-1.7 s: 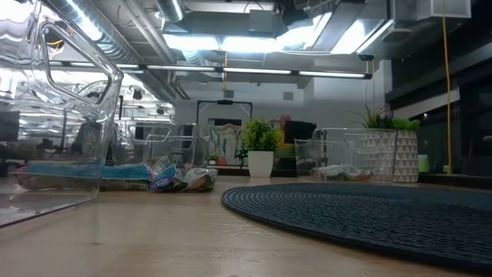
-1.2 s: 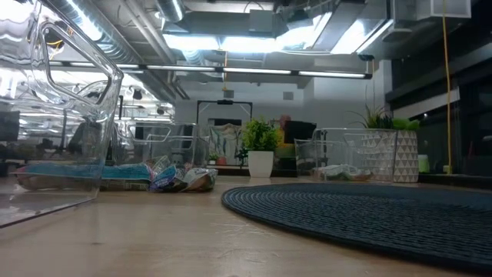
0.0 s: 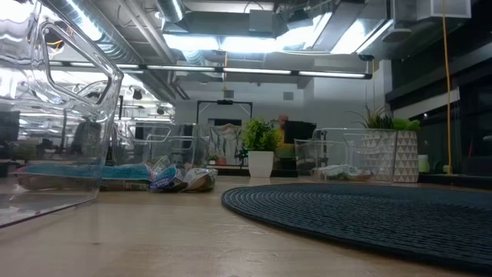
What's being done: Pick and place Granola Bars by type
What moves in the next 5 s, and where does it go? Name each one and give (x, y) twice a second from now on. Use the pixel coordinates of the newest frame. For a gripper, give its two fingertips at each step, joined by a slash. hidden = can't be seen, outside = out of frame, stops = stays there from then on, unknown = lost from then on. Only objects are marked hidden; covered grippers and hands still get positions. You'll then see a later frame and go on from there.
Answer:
long light blue granola bar: (85, 176) (85, 176) (85, 176) (85, 176) (85, 176) (85, 176) (85, 176) (85, 176) (80, 176) (75, 176) (74, 175)
robot's left gripper: outside outside outside (13, 28)/outside (121, 3)/outside (186, 56)/(195, 25) (183, 118)/(196, 108) (175, 149)/(194, 138) (162, 182)/(182, 177) (164, 179)/(168, 178) (204, 106)/(205, 105)
robot's right gripper: outside outside outside outside outside (285, 3)/(276, 11) (285, 11)/(277, 18) (286, 16)/(279, 24) stops

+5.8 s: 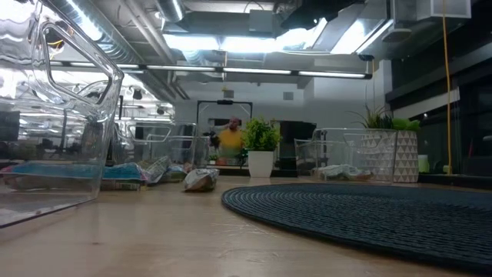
robot's left gripper: outside outside outside outside outside outside outside outside outside (135, 83)/(143, 65) (141, 149)/(150, 147)

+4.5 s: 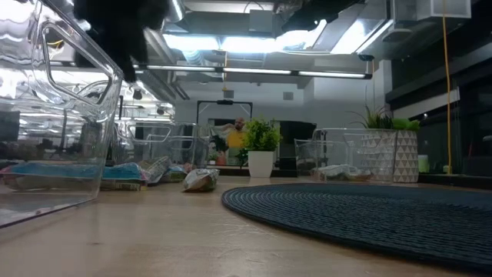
red and white granola bar: (151, 170) (149, 170) (143, 170) (131, 170) (138, 117) (163, 26) (166, 23) (159, 61) (151, 99) (148, 126) (150, 138)
red and white granola bar: (168, 174) (168, 174) (168, 174) (163, 174) (154, 174) stops
robot's left gripper: (135, 83)/(143, 65) (141, 149)/(150, 147) (133, 180)/(142, 184) (128, 183)/(136, 185) (127, 142)/(128, 142) (166, 1)/outside outside (179, 18)/(179, 17) (162, 88)/(163, 88) (154, 129)/(155, 129) (159, 130)/(160, 129)

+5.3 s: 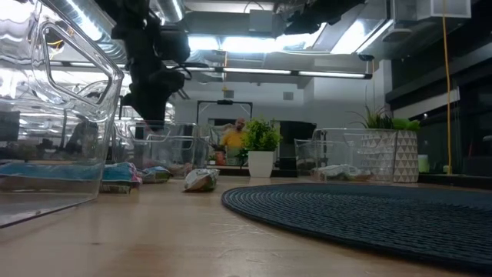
red and white granola bar: (151, 145) (155, 159) (157, 168) stops
red and white granola bar: (152, 174) (152, 174) (152, 174) (152, 174) (152, 174) (152, 174) (151, 174) (151, 153) (179, 81) (204, 14) (181, 8)
robot's left gripper: (157, 129)/(161, 127) (168, 69)/(172, 58) (149, 53)/(152, 43) (99, 116)/(104, 110) (99, 151)/(108, 142) (100, 174)/(117, 165) (99, 186)/(114, 182) (113, 167)/(116, 165) (175, 58)/(175, 58) (203, 9)/(203, 9) outside
robot's right gripper: (292, 26)/(284, 33) (291, 25)/(284, 33) (287, 31)/(280, 38) (285, 37)/(278, 44) stops

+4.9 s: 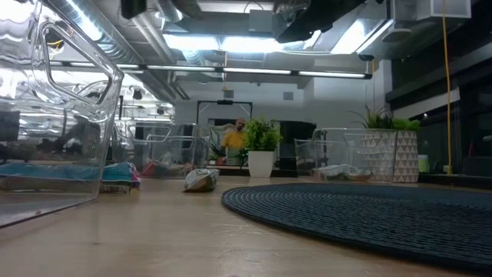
red and white granola bar: (185, 5) (165, 18) (168, 74) (165, 134) (169, 152) (172, 162) (173, 166) stops
robot's left gripper: outside (170, 18)/(170, 18) (162, 84)/(162, 84) (158, 128)/(158, 128) (164, 126)/(167, 121) (158, 105)/(166, 93) (155, 23)/(160, 5) outside outside outside (139, 1)/outside
robot's right gripper: (283, 35)/(276, 42) (282, 33)/(275, 40) (281, 32)/(275, 40) (284, 36)/(277, 44) (282, 39)/(276, 47) (267, 38)/(263, 49) (256, 80)/(240, 73) (271, 156)/(234, 140) (216, 128)/(187, 114) (229, 163)/(194, 152) (221, 181)/(201, 175)

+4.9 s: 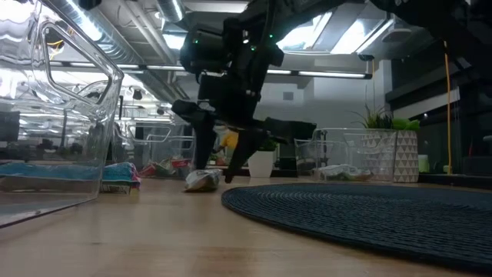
green and white granola bar: (203, 180) (208, 175) (211, 131) (222, 99) (257, 56) (297, 26) (320, 36) (330, 56) (335, 74) (341, 103) (346, 139)
robot's left gripper: (139, 0)/outside (139, 0)/outside (139, 2)/outside (139, 1)/outside (139, 2)/outside (136, 5)/outside (136, 5)/outside (137, 4)/outside (136, 5)/outside (139, 10)/outside (142, 12)/outside
robot's right gripper: (225, 182)/(197, 173) (206, 176)/(203, 175) (213, 136)/(212, 136) (223, 104)/(223, 104) (257, 63)/(257, 63) (300, 25)/(300, 25) (324, 38)/(324, 38) (341, 51)/(341, 51) (341, 76)/(341, 76) (335, 109)/(336, 109) (343, 143)/(343, 143)

